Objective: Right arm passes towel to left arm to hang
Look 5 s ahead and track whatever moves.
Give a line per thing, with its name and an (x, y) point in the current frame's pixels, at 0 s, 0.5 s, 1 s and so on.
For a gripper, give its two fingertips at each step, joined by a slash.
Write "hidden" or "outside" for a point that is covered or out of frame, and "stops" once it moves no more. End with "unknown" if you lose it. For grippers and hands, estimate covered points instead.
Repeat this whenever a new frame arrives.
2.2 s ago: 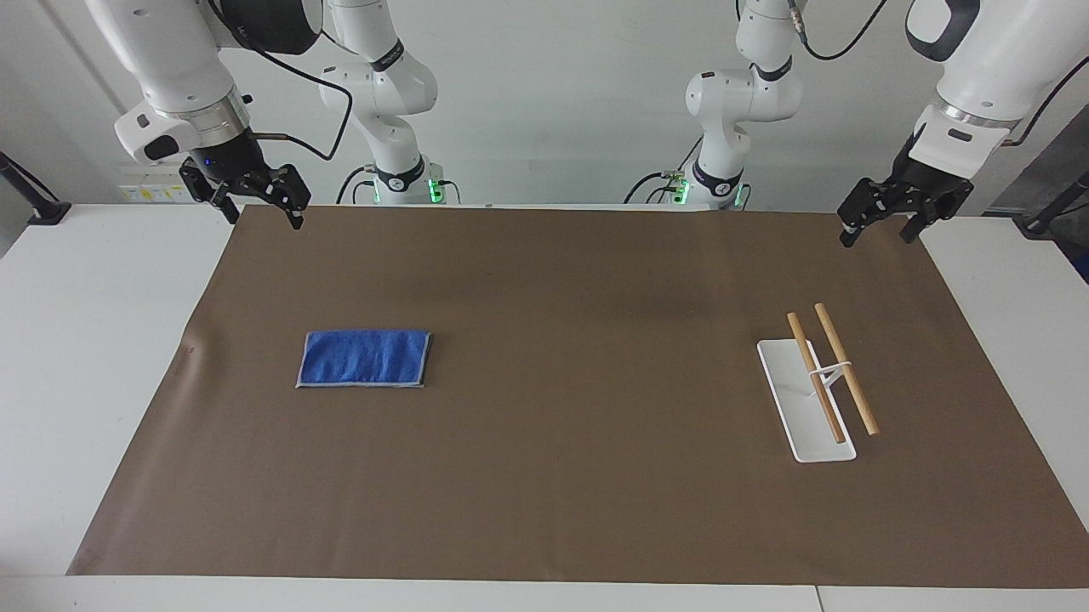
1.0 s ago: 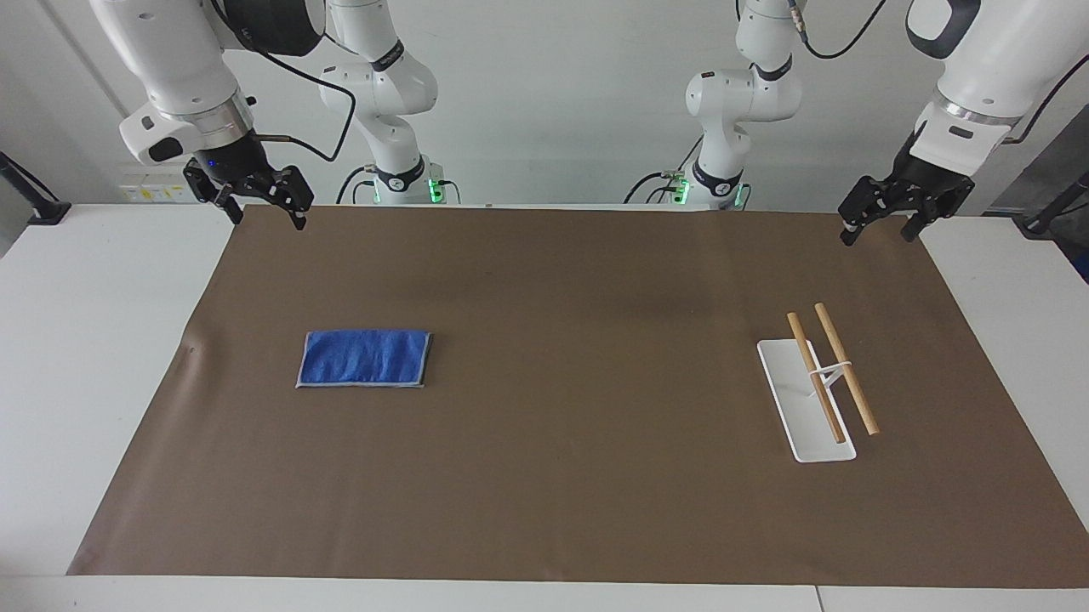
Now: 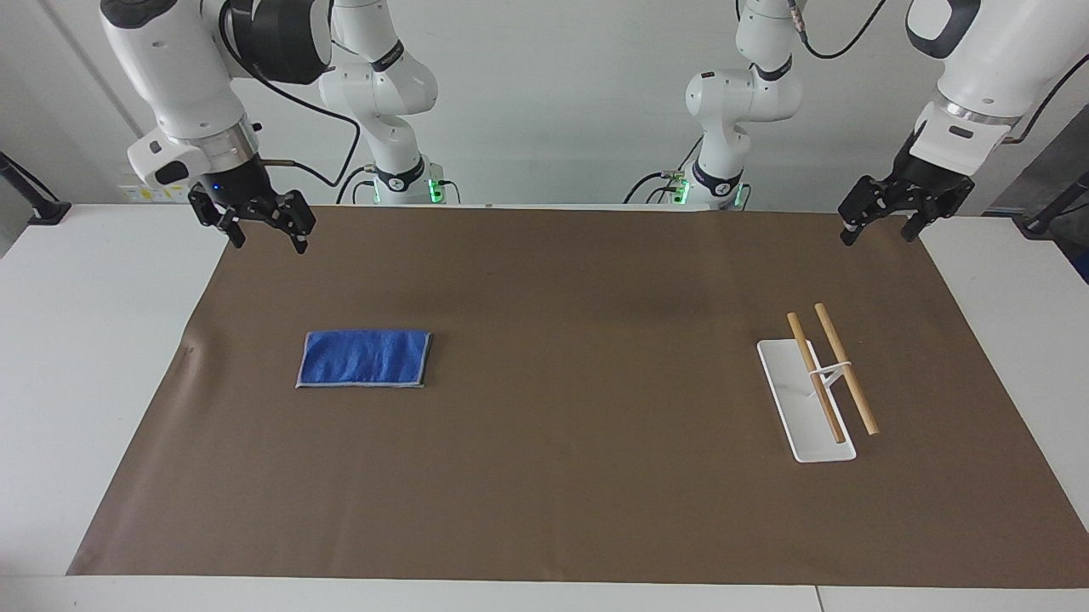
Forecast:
blue towel: (364, 359) (364, 359) (364, 359) (364, 359) (364, 359) (364, 361) (380, 371) (433, 382) (524, 373) (619, 338) (669, 309)
robot's left gripper: (850, 240)/(906, 236) (850, 241)/(906, 236) (854, 246)/(901, 233) (854, 246)/(901, 232) (849, 242)/(900, 233) (846, 240)/(896, 231) (838, 241)/(887, 233) (832, 253)/(867, 239) (826, 275)/(835, 248) (776, 298)/(779, 273) (745, 315)/(739, 290)
robot's right gripper: (242, 243)/(301, 248) (277, 343)/(330, 347) (335, 365)/(382, 364) (335, 363)/(380, 361) (335, 362)/(380, 359) (344, 363)/(370, 361) (365, 365)/(367, 365) (410, 370)/(412, 370) (519, 365)/(520, 365) (621, 323)/(622, 323) (663, 297)/(663, 297)

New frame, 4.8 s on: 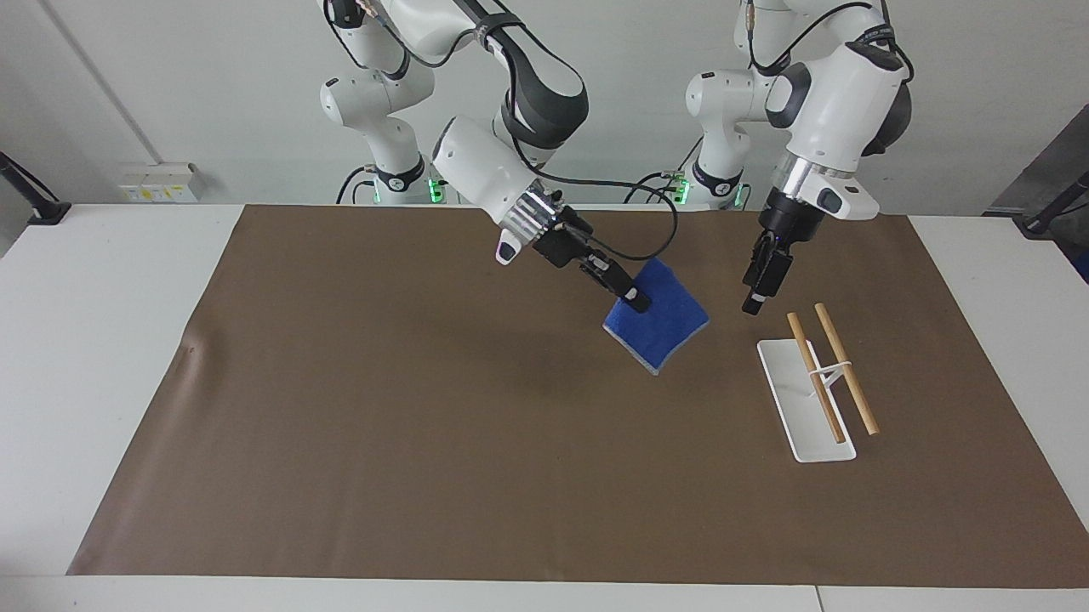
blue towel: (657, 316) (682, 302) (684, 301) (683, 301) (683, 302) (696, 320) (738, 352) (780, 349) (833, 355) (847, 359) (853, 357)
robot's left gripper: (752, 310)/(750, 285) (738, 315)/(729, 291) (735, 322)/(725, 298) (729, 322)/(724, 311) (726, 317)/(726, 317) (734, 320)/(734, 319) (767, 328)/(767, 328) (833, 339)/(833, 338) (895, 339)/(894, 339) (923, 334)/(922, 333) (933, 331)/(933, 330)
robot's right gripper: (646, 307)/(647, 308) (674, 290)/(675, 290) (674, 291)/(675, 291) (674, 291)/(675, 292) (673, 292)/(674, 292) (651, 308)/(664, 308) (533, 371)/(568, 363) (438, 398)/(488, 388) (347, 391)/(404, 384) (275, 314)/(335, 313) (227, 232)/(287, 236)

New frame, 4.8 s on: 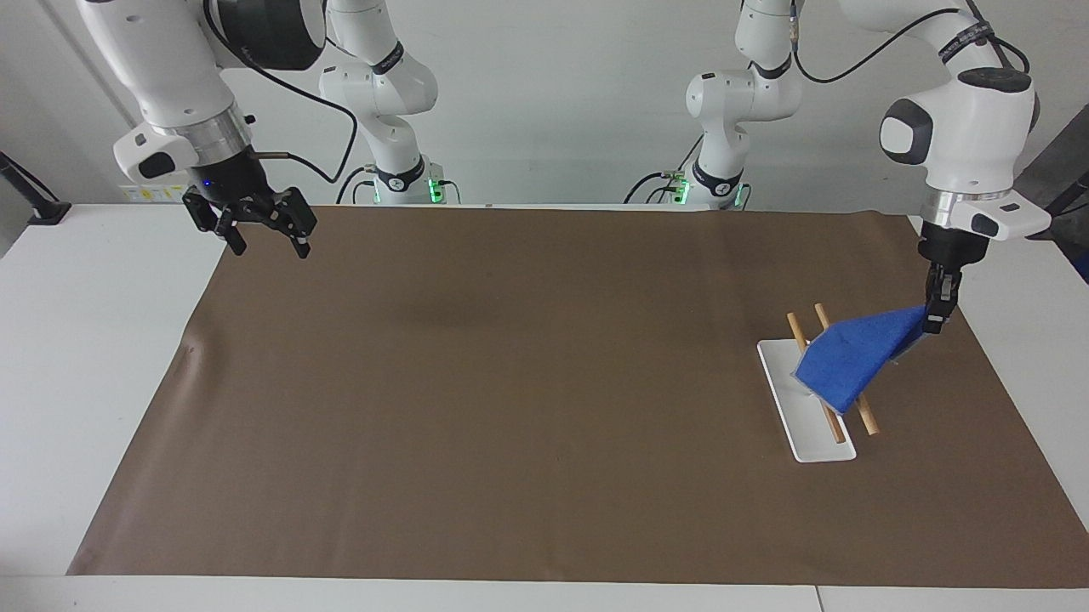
blue towel: (856, 355) (848, 362) (844, 365) (841, 368) (839, 369) (831, 370) (822, 371) stops
robot's left gripper: (934, 330)/(934, 330) (926, 341)/(926, 340) (927, 353)/(927, 352) (920, 364)/(920, 363) (917, 372)/(917, 371) (923, 381)/(925, 364) (929, 383)/(932, 363) (933, 370)/(946, 348) (907, 345)/(930, 325) (860, 303)/(888, 288) (839, 249)/(874, 239)
robot's right gripper: (245, 254)/(305, 257) (236, 228)/(294, 233) (240, 231)/(297, 237) (244, 232)/(300, 238) (231, 205)/(290, 211) (239, 211)/(296, 217) (237, 210)/(294, 216) stops

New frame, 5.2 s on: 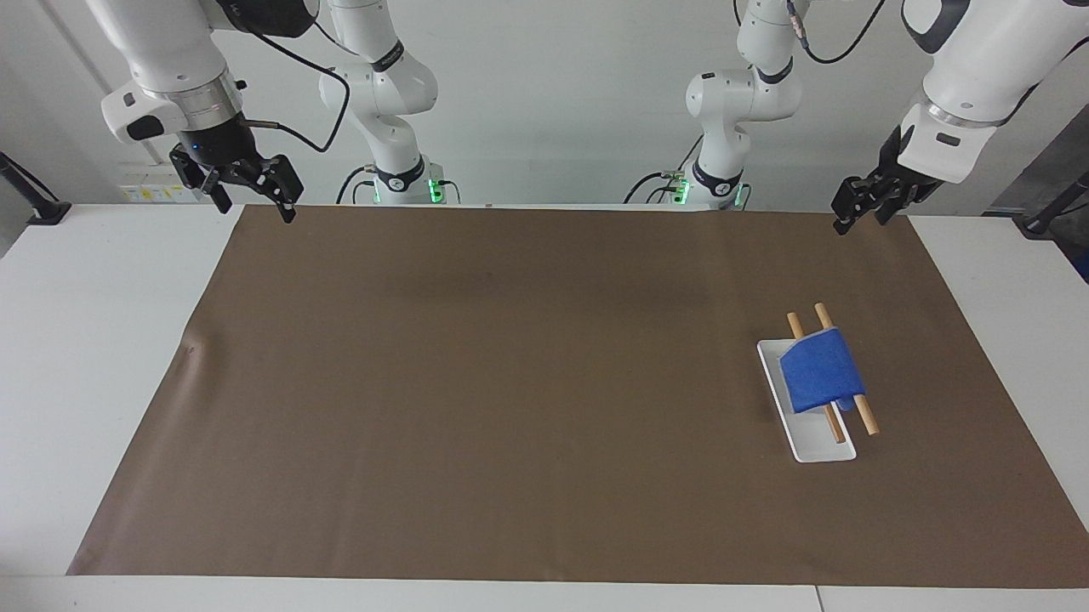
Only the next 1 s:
robot's left gripper: (843, 229)/(881, 220) (842, 228)/(896, 216) (847, 246)/(901, 234)

